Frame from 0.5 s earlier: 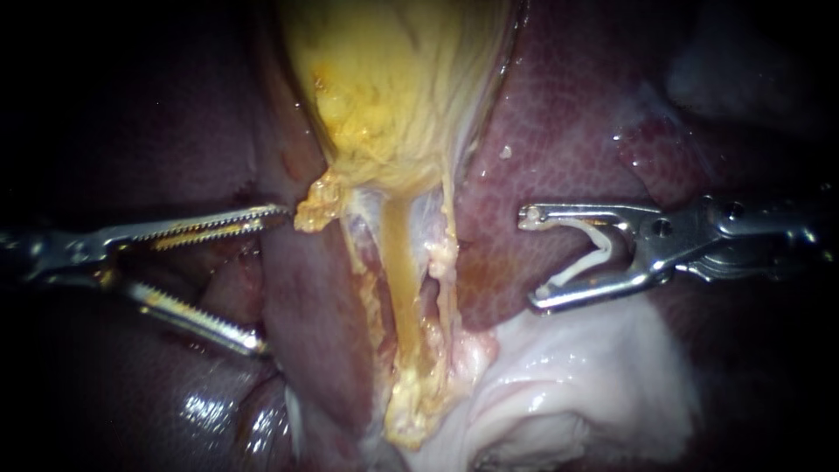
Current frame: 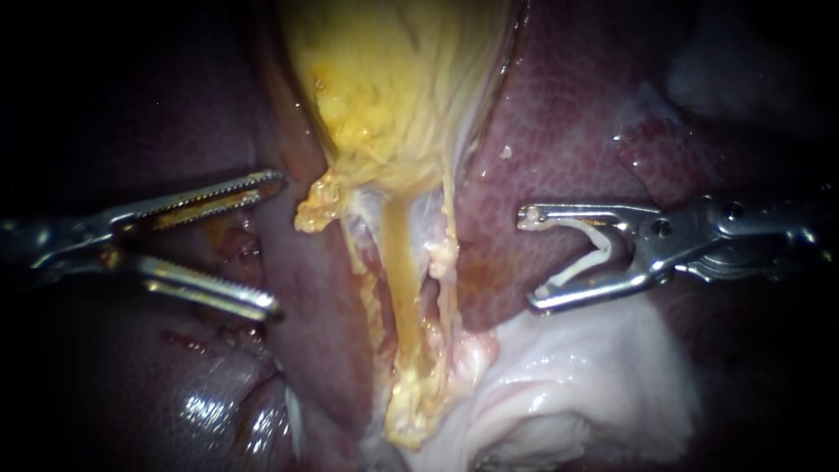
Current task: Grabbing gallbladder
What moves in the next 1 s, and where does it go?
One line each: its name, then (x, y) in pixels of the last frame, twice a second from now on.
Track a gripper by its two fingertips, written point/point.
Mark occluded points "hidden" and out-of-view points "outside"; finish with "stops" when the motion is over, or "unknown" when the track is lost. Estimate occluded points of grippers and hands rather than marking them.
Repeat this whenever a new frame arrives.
left gripper: (282, 177)/(278, 312) (325, 159)/(336, 254) (345, 202)/(351, 214)

